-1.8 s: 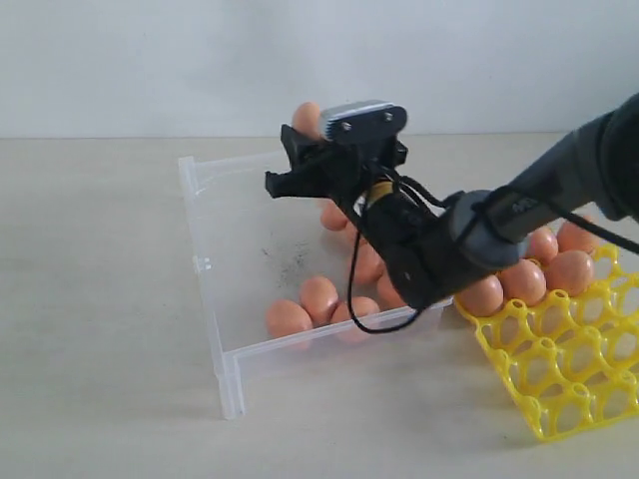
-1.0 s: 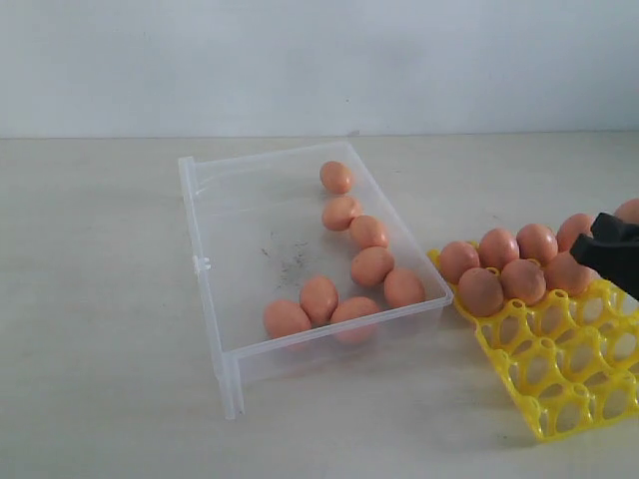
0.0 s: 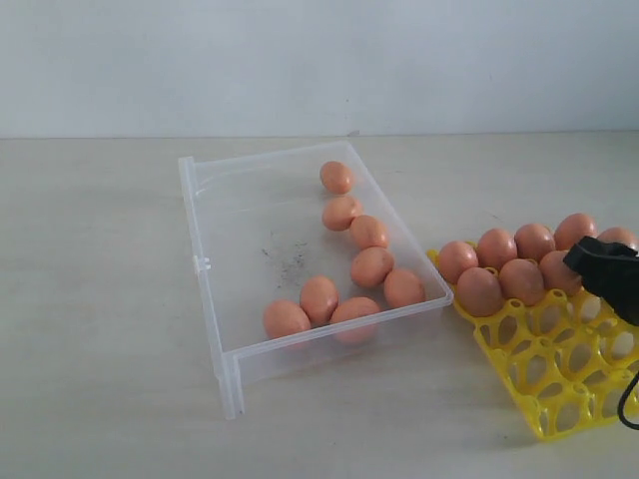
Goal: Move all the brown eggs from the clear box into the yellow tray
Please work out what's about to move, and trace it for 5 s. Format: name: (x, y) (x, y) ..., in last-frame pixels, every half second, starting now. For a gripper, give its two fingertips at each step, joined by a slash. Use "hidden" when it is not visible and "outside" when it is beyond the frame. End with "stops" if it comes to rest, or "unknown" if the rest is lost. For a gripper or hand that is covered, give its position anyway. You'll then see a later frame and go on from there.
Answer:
brown egg: (617, 247) (602, 242) (589, 245) (589, 249) stops
robot's right gripper: (576, 245)/(611, 259) (562, 242)/(596, 254) (553, 239)/(597, 256) (587, 231)/outside (584, 147)/outside (563, 141)/(590, 141) (625, 234)/(625, 234) (588, 247)/(589, 248) (569, 156)/(569, 156) (348, 186)/(373, 176) (282, 187)/(316, 177)

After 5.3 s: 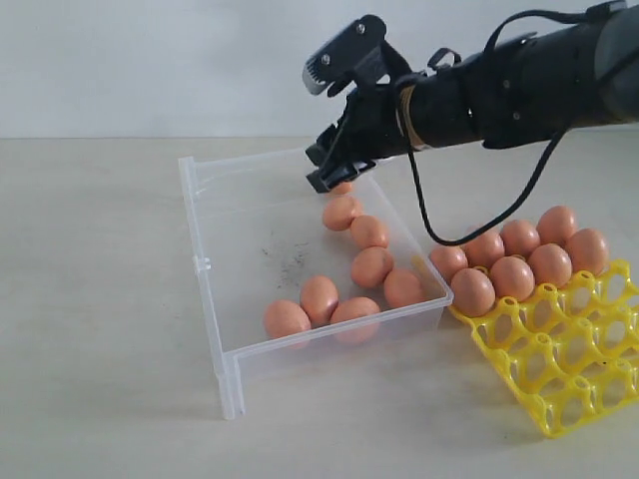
robot's right gripper: (308, 154)/(336, 126) (167, 120)/(206, 132) outside outside outside outside/(43, 47) (84, 229)/(174, 136) (381, 181)/(454, 104) (395, 156)/(449, 124) (173, 59)/(273, 61) (32, 185)/(95, 98)

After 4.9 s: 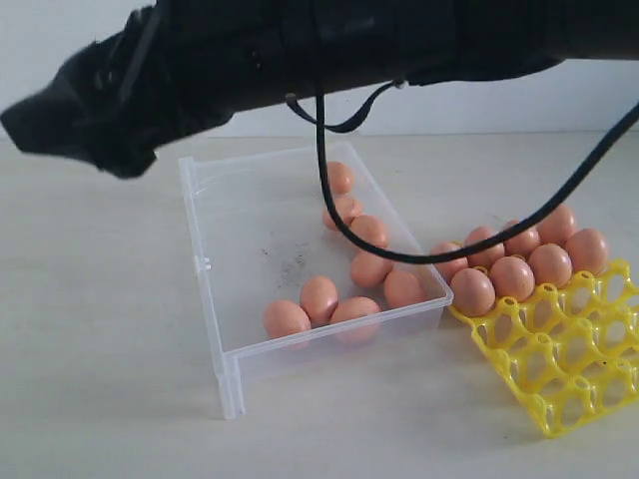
clear plastic box: (310, 269) (310, 269) (310, 269) (310, 269) (315, 267) (335, 258) stops
brown egg: (586, 250) (586, 250) (586, 250) (586, 250) (590, 251) (607, 254) (610, 253) (610, 253) (610, 253) hidden (610, 253)
brown egg: (368, 233) (368, 233) (368, 233) (368, 233) (372, 233) (375, 227) (337, 203) hidden hidden (375, 147) (513, 252)
brown egg: (340, 213) (340, 213) (340, 213) (340, 213) (340, 213) hidden hidden hidden hidden (337, 181) (332, 178)
brown egg: (336, 178) (336, 178) (336, 178) hidden hidden (358, 172) (367, 180) hidden hidden hidden (367, 171)
brown egg: (371, 266) (371, 266) (371, 266) (371, 266) (376, 265) (396, 257) (400, 253) hidden hidden (399, 230) (399, 230)
robot's right gripper: (1, 124)/(85, 60) (193, 148)/(244, 77) (368, 275)/(418, 241) (316, 217)/(368, 190) (321, 251)/(367, 223) (362, 242)/(393, 224) (292, 204)/(321, 192) (240, 160)/(267, 131) (319, 110)/(358, 95) (346, 145)/(386, 134) (478, 244)/(519, 237)

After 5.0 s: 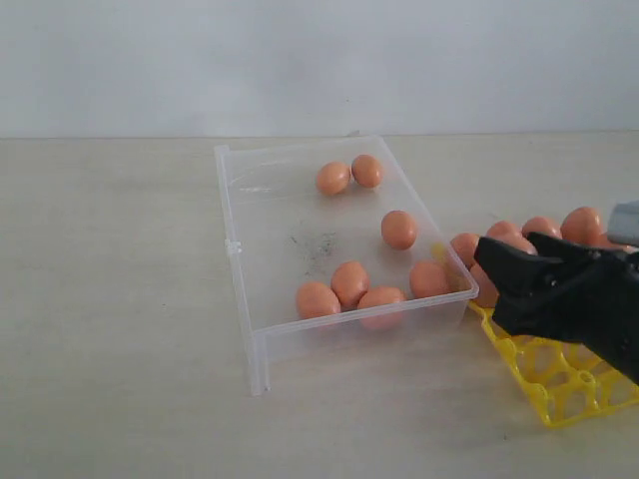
brown egg: (513, 252) (513, 273) (512, 294) (514, 311) (521, 315) stops
robot's right gripper: (478, 244)/(519, 237) (488, 281)/(529, 277) (496, 299)/(539, 294) (476, 299)/(516, 295) (484, 299)/(537, 298) (559, 277)/(564, 277) (392, 257)/(393, 256) (310, 147)/(345, 136) (315, 143)/(325, 136) (240, 63)/(240, 63) (342, 100)/(343, 99)

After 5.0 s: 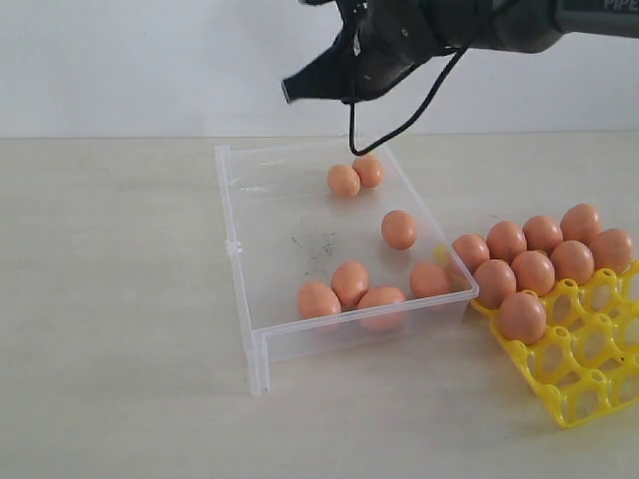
brown egg: (343, 181) (343, 181) (343, 181) (343, 181) (345, 182) (345, 182) (342, 182) (345, 165) hidden (408, 145) (527, 183)
robot's right gripper: (342, 100)/(343, 99) (328, 178)/(360, 160) (316, 191)/(349, 168) (309, 189)/(342, 166) (320, 189)/(345, 171) (321, 182)/(352, 168) (321, 187)/(347, 177) (323, 172)/(348, 160) (333, 173)/(358, 156) (382, 156)/(416, 145) (516, 190)/(563, 185)

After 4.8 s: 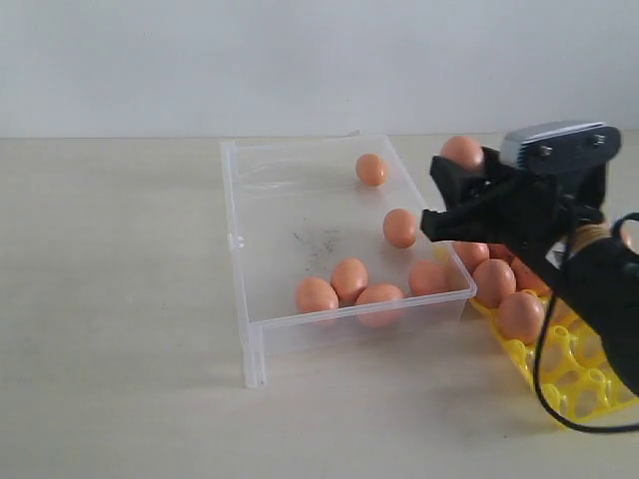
yellow egg tray: (567, 325) (567, 325) (567, 325) (567, 325) (569, 325) (572, 325) (577, 326) (585, 330) stops
brown egg: (521, 317) (521, 317) (521, 317) (521, 317) (523, 317) (524, 317) (530, 320) (541, 327) stops
brown egg: (462, 155) (623, 227) (611, 268) (595, 295) (586, 298) (579, 296) (581, 297) (594, 301) (592, 305) (589, 309) (587, 309)
robot's right gripper: (432, 167)/(470, 159) (590, 228)/outside (573, 270)/(622, 273) (557, 285)/(604, 293) (528, 285)/(571, 292) (538, 286)/(580, 300) (549, 287)/(592, 302) (563, 297)/(612, 305) (557, 300)/(624, 310) (572, 258)/outside (614, 272)/(617, 273)

